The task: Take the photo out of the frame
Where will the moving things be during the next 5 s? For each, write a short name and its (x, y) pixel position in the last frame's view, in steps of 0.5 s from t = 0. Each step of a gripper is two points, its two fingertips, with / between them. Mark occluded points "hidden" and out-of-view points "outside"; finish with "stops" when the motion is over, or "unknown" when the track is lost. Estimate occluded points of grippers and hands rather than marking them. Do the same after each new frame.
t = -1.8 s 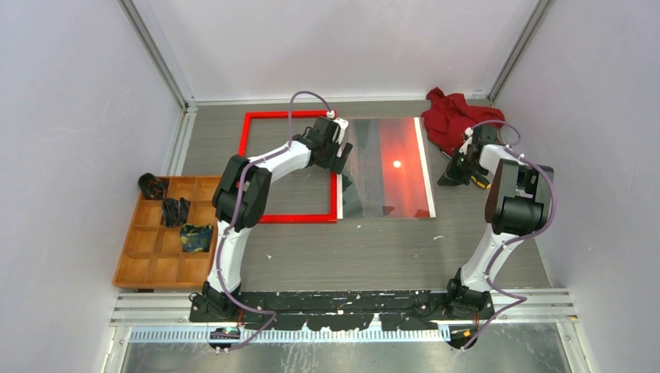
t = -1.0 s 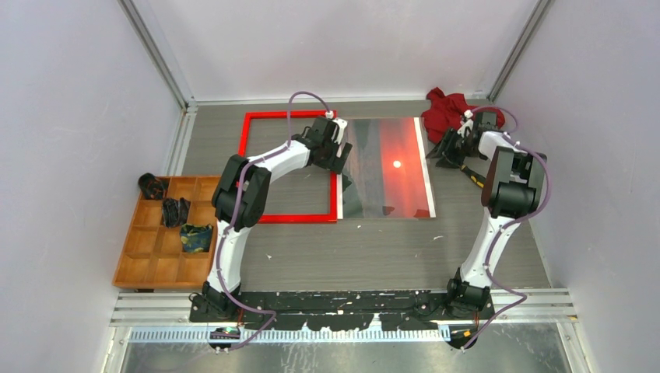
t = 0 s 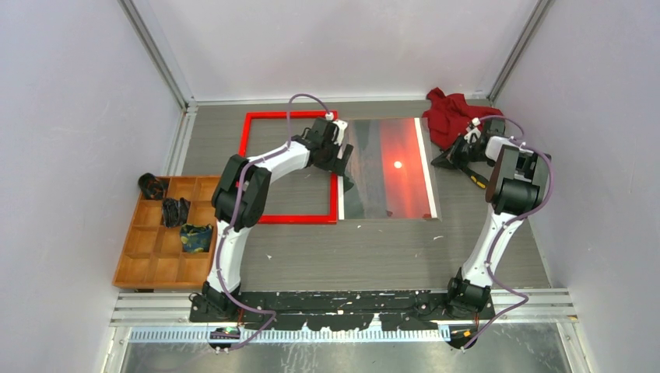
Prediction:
clear plastic sheet: (388, 167) (395, 168) (401, 172) (398, 172) (396, 172) (396, 172) (395, 172) (392, 172) (389, 172) stops
robot's right gripper: (434, 163)/(434, 163) (441, 164)/(441, 164) (443, 164)/(444, 164) (439, 161)/(443, 167) (438, 164)/(445, 171) (441, 167)/(447, 173) (437, 170)/(442, 176) (436, 172)/(439, 177) (435, 170)/(437, 174) (428, 172)/(430, 176) (425, 171)/(428, 176)

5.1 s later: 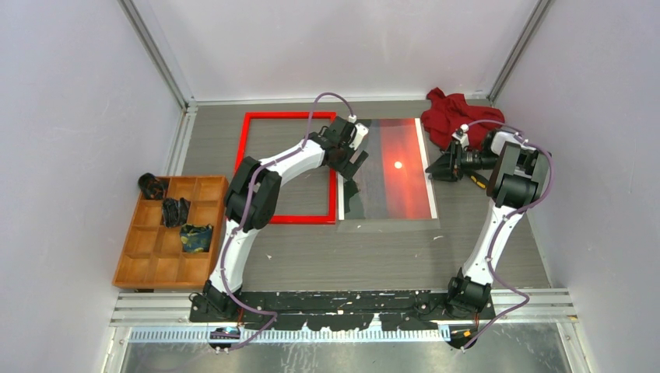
clear plastic sheet: (386, 172) (386, 172) (386, 171) (390, 168) (393, 160) (375, 144) (344, 135) (300, 151) (290, 163) (288, 165) (286, 166)
robot's left gripper: (331, 160)/(352, 175) (331, 160)/(352, 175) (331, 160)/(352, 175) (320, 144)/(344, 158) (265, 145)/(292, 154) (216, 171)/(244, 171) (215, 174)/(243, 175) (205, 175)/(231, 174) stops
robot's right gripper: (425, 171)/(427, 176) (422, 170)/(424, 176) (421, 173)/(421, 174) (424, 169)/(424, 169) (428, 147)/(428, 148) (398, 126)/(398, 126) (379, 91)/(379, 91) (339, 127)/(339, 127) (338, 149)/(339, 150) (332, 152)/(334, 154) (321, 155)/(325, 158)

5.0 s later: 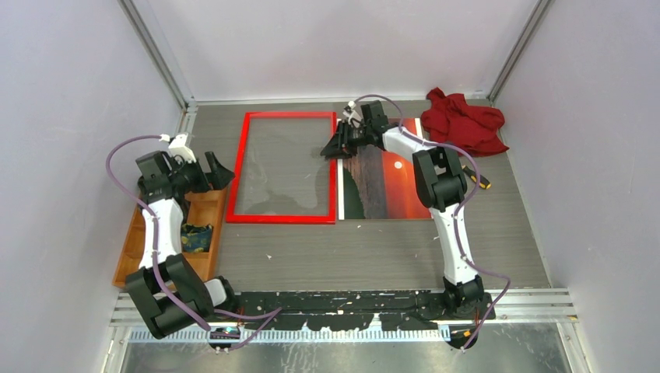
robot's left gripper: (209, 176)/(233, 174) (210, 177)/(233, 174) (208, 175)/(232, 173) (243, 144)/(269, 159) (334, 128)/(352, 149) (365, 191)/(372, 218) (368, 197)/(372, 225) (370, 203)/(374, 230) (370, 207)/(377, 230) stops
robot's right gripper: (321, 155)/(325, 158) (325, 161)/(335, 164) (337, 159)/(352, 157) (395, 154)/(412, 151) (421, 159)/(438, 162) (432, 177)/(446, 186) (431, 188)/(444, 198) (431, 201)/(444, 212) (430, 201)/(442, 211) stops

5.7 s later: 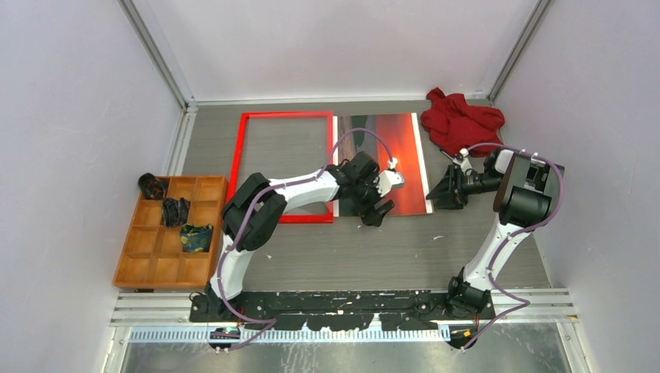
sunset photo: (378, 164) (378, 161) (383, 161) (397, 166) (404, 170) stops
robot's left gripper: (372, 206)/(381, 225) (372, 203)/(381, 222) (366, 190)/(378, 211) (363, 174)/(377, 197) (344, 177)/(364, 191) (348, 178)/(369, 189) (353, 181)/(373, 190) (353, 188)/(373, 196) (356, 189)/(376, 195) stops
robot's right gripper: (426, 197)/(431, 206) (429, 199)/(429, 199) (437, 194)/(437, 194) (459, 203)/(459, 203) (467, 210)/(468, 211) (460, 205)/(468, 212) (447, 183)/(460, 188) (444, 192)/(457, 197) (445, 195)/(459, 199) (444, 196)/(457, 201) (440, 194)/(451, 200)

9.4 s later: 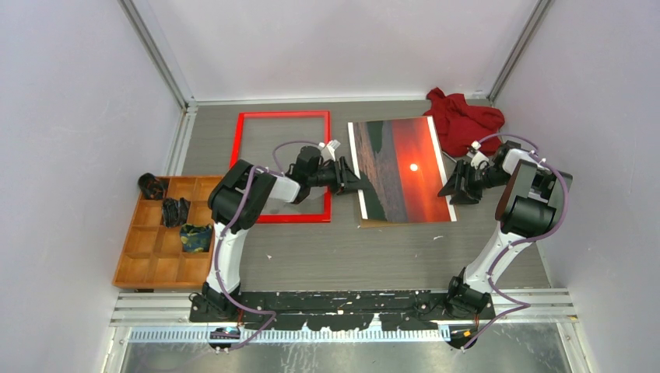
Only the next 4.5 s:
sunset photo: (400, 169) (399, 169) (393, 167) (382, 165) (366, 167) (353, 172) (346, 175) stops
robot's left gripper: (362, 188)/(366, 185) (363, 188)/(364, 187) (361, 180)/(361, 180) (345, 176)/(346, 176) (328, 177)/(328, 177) (314, 185)/(314, 185) (307, 187)/(308, 187) (300, 189)/(304, 187) (286, 183)/(298, 180) (246, 168)/(265, 167)
robot's right gripper: (438, 195)/(449, 202) (437, 194)/(448, 202) (437, 188)/(455, 197) (439, 188)/(457, 198) (441, 188)/(459, 198) (441, 188)/(460, 198) (442, 188)/(460, 198) (441, 188)/(459, 198) (442, 187)/(460, 198) (446, 180)/(466, 190)

